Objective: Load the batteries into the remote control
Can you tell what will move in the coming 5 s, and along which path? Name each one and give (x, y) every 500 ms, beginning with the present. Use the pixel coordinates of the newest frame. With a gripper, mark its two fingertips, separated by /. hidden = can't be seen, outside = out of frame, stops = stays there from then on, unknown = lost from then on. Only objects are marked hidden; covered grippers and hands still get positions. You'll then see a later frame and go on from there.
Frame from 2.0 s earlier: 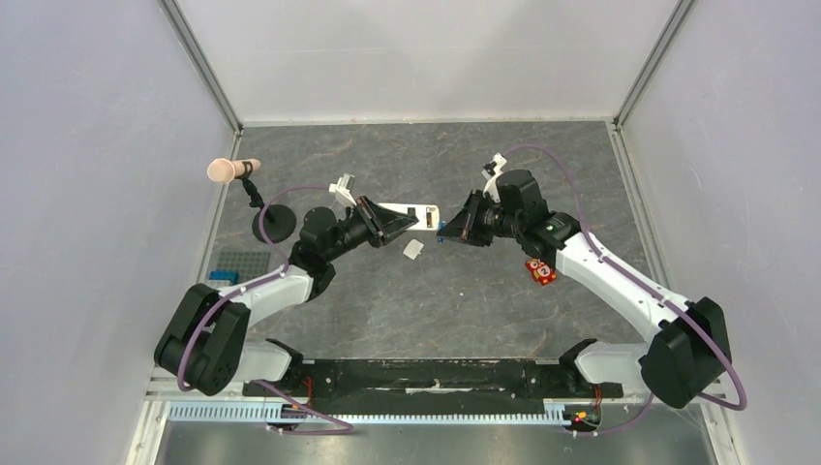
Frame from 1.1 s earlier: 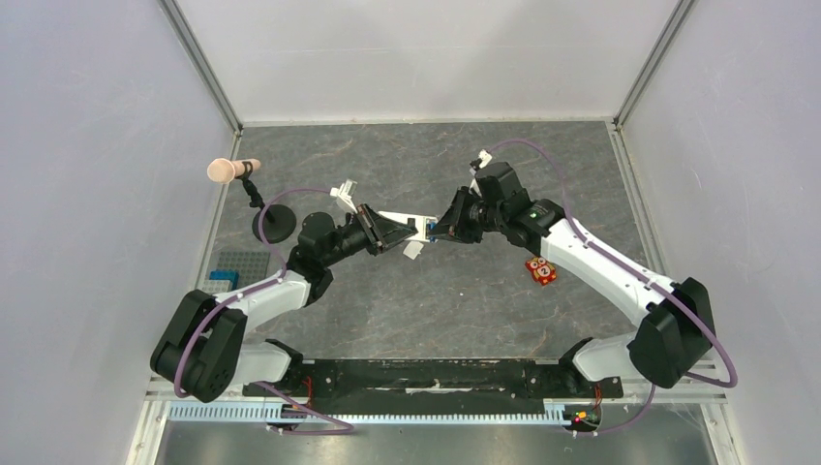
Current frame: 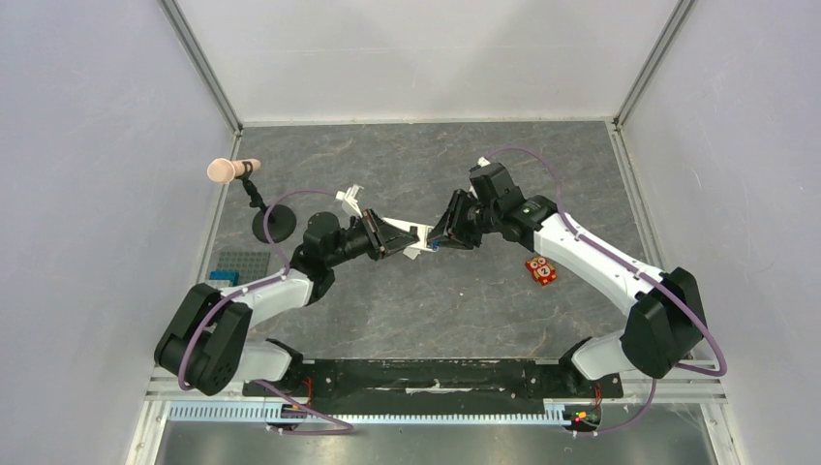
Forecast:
blue battery: (432, 240) (434, 236) (434, 232) (432, 225) (431, 225) (431, 224) (431, 224) (430, 224) (428, 224) (428, 227) (433, 242)
robot's right gripper: (430, 237)/(438, 241) (433, 228)/(452, 238) (433, 227)/(453, 231) (438, 228)/(452, 232) (436, 224)/(447, 227) (434, 224)/(445, 227) (434, 225)/(444, 229) (431, 226)/(440, 230) (426, 229)/(431, 232) (426, 231)/(429, 234) (426, 237)/(428, 241)

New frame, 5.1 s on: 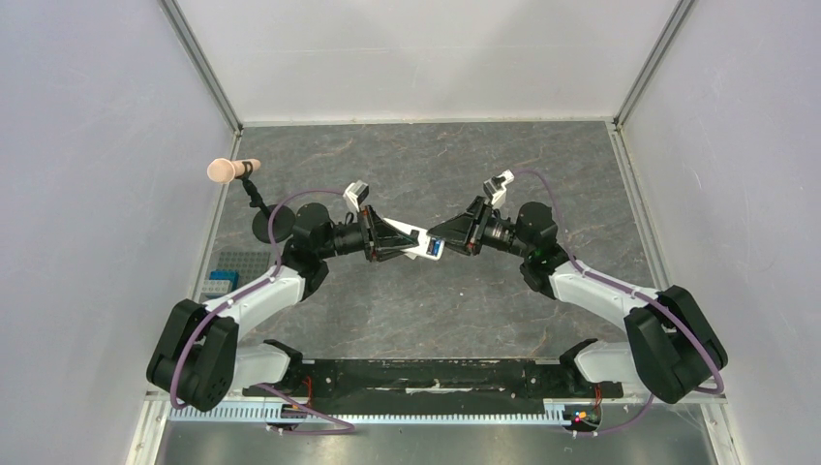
white remote control: (414, 239) (415, 243) (412, 246) (410, 252) (410, 254) (409, 253) (408, 246) (405, 235) (404, 232) (400, 232) (366, 232)
blue battery: (435, 247) (435, 253) (431, 262) (428, 269) (427, 270) (426, 270) (428, 261) (428, 244) (428, 240) (424, 240) (389, 236)
robot's left gripper: (417, 244)/(417, 241) (418, 249)/(418, 247) (417, 255)/(418, 254) (415, 260)/(416, 259) (414, 262)/(415, 261) (413, 262)/(414, 262) (413, 252)/(415, 252) (410, 238)/(411, 237) (410, 237)/(411, 237) (410, 237)/(411, 237) (373, 238)/(376, 236)
robot's right gripper: (428, 232)/(430, 237) (425, 233)/(433, 238) (431, 263)/(438, 256) (430, 273)/(436, 264) (429, 275)/(430, 273) (425, 274)/(430, 269) (428, 261)/(436, 258) (432, 239)/(437, 239) (427, 236)/(430, 238) (425, 235)/(427, 237) (429, 231)/(445, 231)

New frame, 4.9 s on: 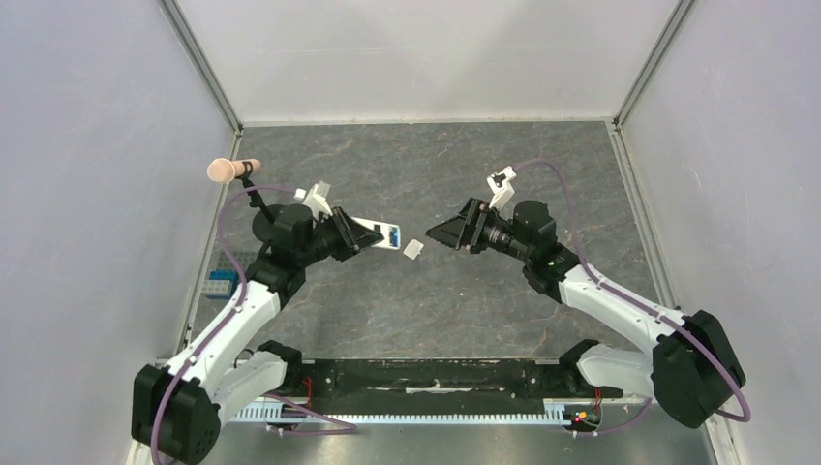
white remote control: (371, 232) (326, 232) (313, 234) (314, 235) (321, 238) (325, 237) (328, 237) (332, 241) (337, 244) (345, 243) (345, 241)
blue battery: (394, 236) (348, 231) (335, 232) (336, 234) (342, 237) (347, 235) (351, 235) (355, 240) (360, 244) (368, 244) (368, 243)
small white battery cover: (413, 249) (413, 249) (414, 250) (416, 249) (448, 257) (458, 261) (458, 266) (459, 267) (455, 268) (445, 270) (448, 270)
robot's left gripper: (378, 237)/(381, 236) (334, 235)/(337, 233) (322, 237)/(326, 235) (323, 237)/(326, 235) (328, 242)/(332, 240) (332, 239)/(336, 237) (336, 240)/(339, 238) (340, 244)/(344, 243) (345, 246)/(349, 244) (355, 246)/(359, 245) (353, 244)/(356, 242)
robot's right gripper: (428, 231)/(442, 232) (406, 240)/(429, 225) (406, 252)/(425, 233) (408, 251)/(420, 239) (435, 253)/(452, 252) (458, 253)/(470, 265) (455, 249)/(475, 277) (475, 259)/(495, 264) (470, 263)/(484, 263) (451, 274)/(467, 272) (441, 281)/(468, 265)

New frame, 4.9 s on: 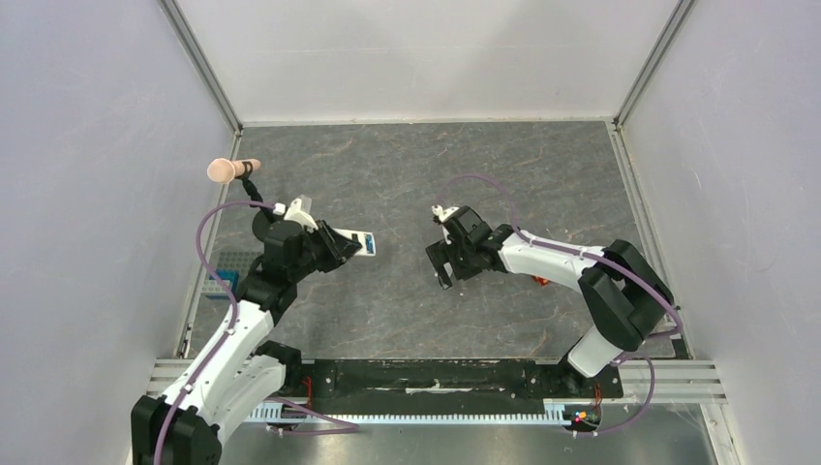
white remote control: (345, 241) (344, 234) (346, 235) (346, 235) (346, 235) (346, 235) (346, 235) (350, 237) (377, 250) (393, 264) (396, 268)
blue battery: (368, 244) (367, 236) (369, 238) (369, 238) (369, 238) (369, 238) (369, 238) (373, 240) (396, 256) hidden hidden
small white battery cover: (448, 270) (446, 268) (445, 270) (441, 267) (440, 270) (441, 270) (443, 270) (441, 271) (432, 276) hidden hidden
robot's left gripper: (355, 245)/(358, 244) (354, 239)/(357, 237) (355, 239)/(358, 237) (354, 239)/(357, 237) (354, 239)/(357, 237) (354, 239)/(357, 237) (354, 239)/(357, 238) (357, 241)/(359, 239) (385, 257)/(388, 256) (398, 267)/(401, 267) (400, 270)/(403, 270)
robot's right gripper: (442, 282)/(470, 268) (447, 282)/(464, 259) (445, 283)/(458, 262) (441, 277)/(451, 262) (438, 279)/(451, 259) (440, 279)/(453, 260) (443, 279)/(456, 259) (448, 277)/(456, 265) (432, 284)/(439, 268) (426, 289)/(432, 272) (421, 285)/(428, 268)

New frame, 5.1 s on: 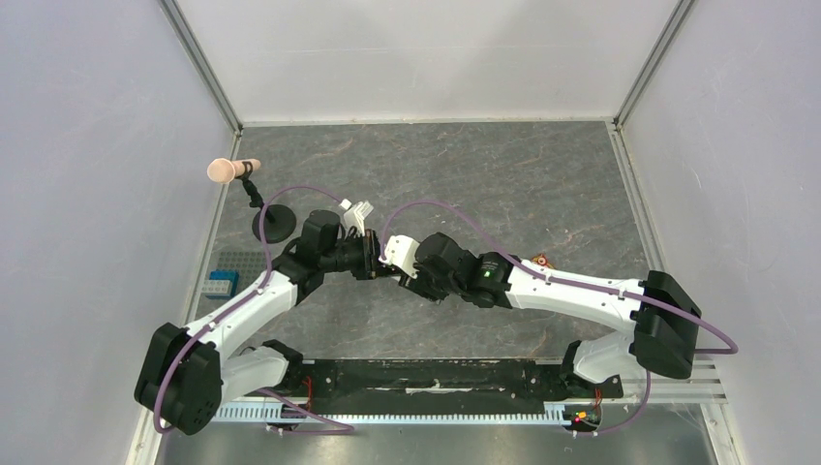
white remote control: (396, 270) (398, 271) (398, 271) (398, 271) (398, 270) (398, 269) (399, 268) (399, 268) (400, 266) (404, 263) (411, 261)
robot's right gripper: (421, 285)/(428, 268) (421, 283)/(429, 266) (419, 286)/(426, 269) (417, 286)/(425, 270) (416, 286)/(425, 270) (416, 285)/(424, 269) (417, 282)/(426, 266) (416, 287)/(426, 267) (417, 285)/(427, 265) (419, 280)/(429, 259) (413, 277)/(427, 250)

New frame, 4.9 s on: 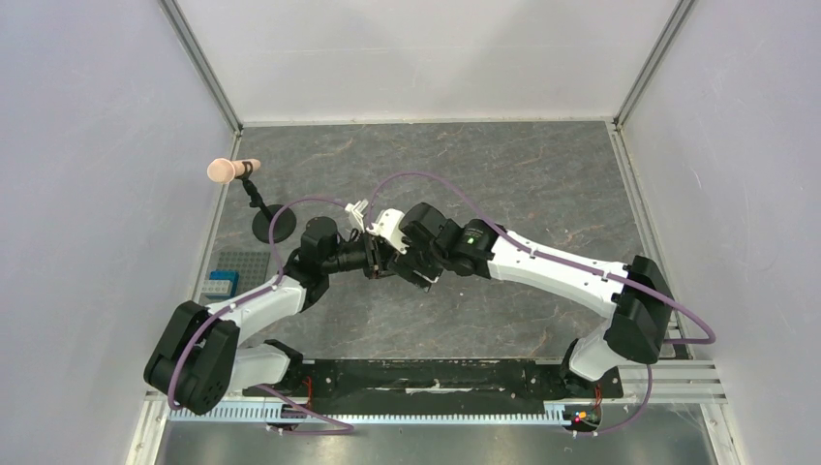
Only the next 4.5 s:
white remote control: (410, 261) (414, 259) (413, 254) (409, 245) (408, 243) stops
small white battery cover: (428, 274) (432, 268) (432, 262) (431, 253) (431, 250) stops
robot's left gripper: (415, 266)/(416, 265) (416, 265)/(417, 264) (415, 259)/(416, 258) (414, 250)/(415, 249) (413, 248)/(413, 247) stops
robot's right gripper: (413, 276)/(427, 250) (416, 253)/(440, 224) (441, 248)/(470, 242) (431, 238)/(448, 237) (426, 245)/(438, 245) (429, 246)/(435, 247) (423, 247)/(429, 247) (422, 239)/(425, 240) (416, 241)/(417, 242) (416, 244)/(421, 246)

